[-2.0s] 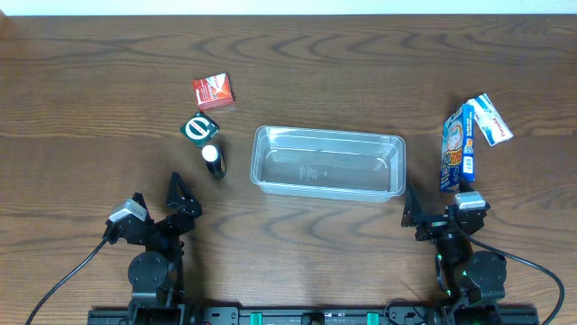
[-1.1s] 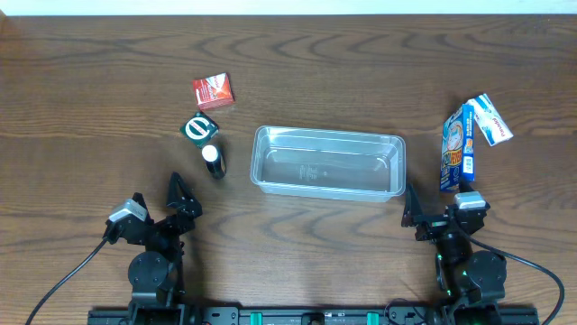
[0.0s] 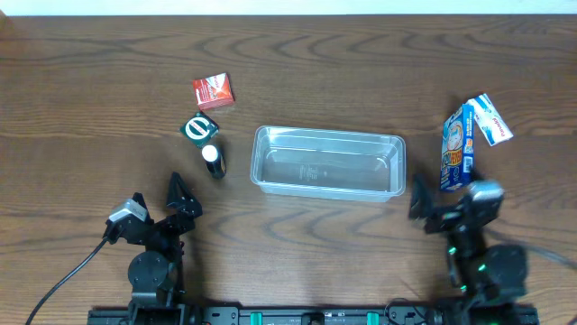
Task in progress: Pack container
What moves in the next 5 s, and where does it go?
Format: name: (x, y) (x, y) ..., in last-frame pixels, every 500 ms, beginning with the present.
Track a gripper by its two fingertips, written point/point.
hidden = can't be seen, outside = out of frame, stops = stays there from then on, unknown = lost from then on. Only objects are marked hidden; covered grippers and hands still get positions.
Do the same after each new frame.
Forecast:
blue printed carton: (457, 147) (457, 147) (457, 147) (457, 147) (457, 147) (455, 142) (450, 130) (422, 124) (347, 145) hidden hidden
robot's right gripper: (415, 175)/(465, 169) (451, 96)/(506, 98) (443, 122)/(479, 128) (447, 136)/(478, 145) (452, 136)/(474, 142) (456, 143)/(465, 146) (459, 150)/(459, 150) (443, 105)/(443, 105) (357, 146)/(357, 146) (360, 143)/(360, 143) (357, 148)/(357, 148)

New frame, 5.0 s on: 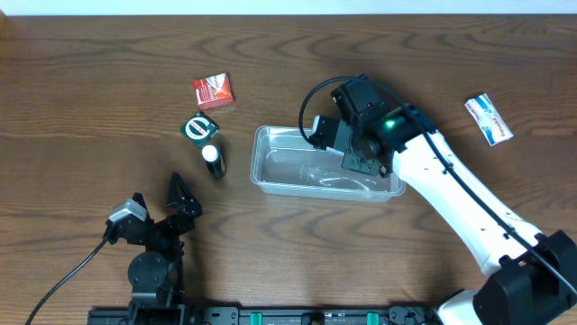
robot's right gripper: (357, 148)/(357, 148) (353, 159)/(353, 159) (352, 158)/(352, 158) (354, 160)/(354, 160) (356, 163)/(357, 155) (352, 168)/(354, 153) (342, 167)/(347, 140) (355, 129)/(366, 113) (341, 139)/(370, 119) (340, 141)/(366, 135) (348, 134)/(357, 132)

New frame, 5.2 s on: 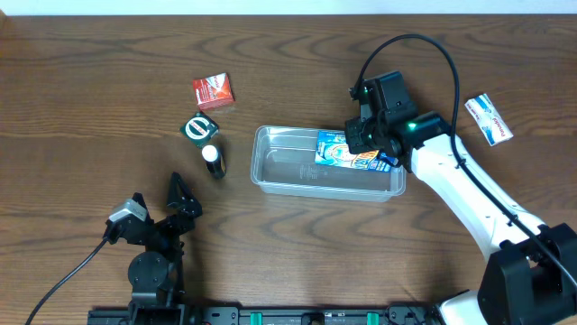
blue printed carton: (354, 152) (354, 153) (354, 156) (354, 153) (354, 151) (354, 151) (354, 155) (354, 160) (354, 167) (353, 173) (353, 174)
robot's right gripper: (353, 132)/(355, 132) (354, 134)/(354, 134) (354, 139)/(354, 139) (364, 139)/(364, 139) (360, 132)/(360, 132) (359, 132)/(359, 132) (360, 136)/(360, 136) (356, 148)/(356, 148) (350, 150)/(357, 148) (423, 102)/(461, 105) (463, 99)/(508, 102)

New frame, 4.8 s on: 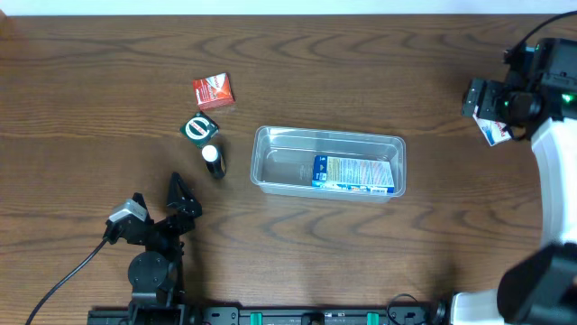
white Panadol box: (489, 119) (489, 119) (489, 119) (488, 119) (486, 118) (479, 107) (468, 88) (412, 91) (355, 148) (352, 170) (356, 177)
robot's right gripper: (465, 96)/(512, 105) (465, 110)/(508, 108) (472, 119)/(513, 117) (473, 128)/(499, 128) (476, 125)/(497, 128) (480, 127)/(490, 129) (483, 113)/(490, 115) (399, 101)/(406, 98) (360, 155)/(363, 151) (360, 176)/(362, 172) (362, 182)/(369, 171)

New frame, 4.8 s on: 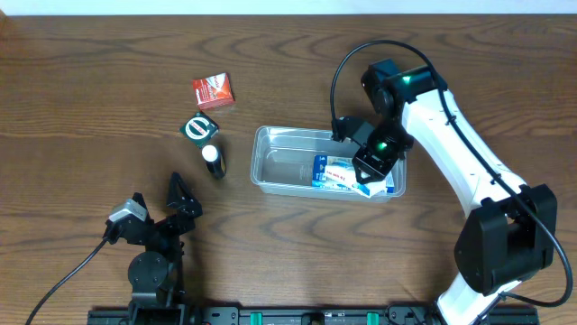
robot's left gripper: (139, 194)/(174, 174) (139, 194)/(174, 174) (139, 194)/(174, 174) (139, 194)/(174, 174) (139, 194)/(174, 174) (139, 194)/(174, 174) (153, 189)/(190, 176) (150, 130)/(199, 118) (174, 74)/(217, 63) (178, 62)/(220, 54) (173, 39)/(216, 57)
robot's right gripper: (360, 182)/(367, 173) (363, 180)/(370, 171) (367, 186)/(370, 180) (362, 186)/(369, 176) (334, 150)/(364, 120) (446, 71)/(505, 67) stops

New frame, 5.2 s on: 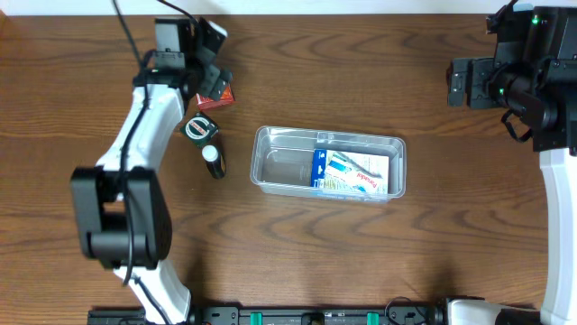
small red box: (213, 91) (213, 91) (213, 91) (215, 93) (215, 93) (218, 93) (219, 94) (215, 103) (211, 111) (222, 89) (236, 95)
robot's left gripper: (182, 53)/(219, 75) (189, 68)/(218, 96) (193, 70)/(221, 97) (205, 62)/(232, 89) (207, 62)/(234, 89) (204, 72)/(236, 92) (210, 79)/(233, 92) (204, 89)/(230, 97) (201, 104)/(228, 108) (204, 81)/(235, 86) (228, 86)/(259, 93)

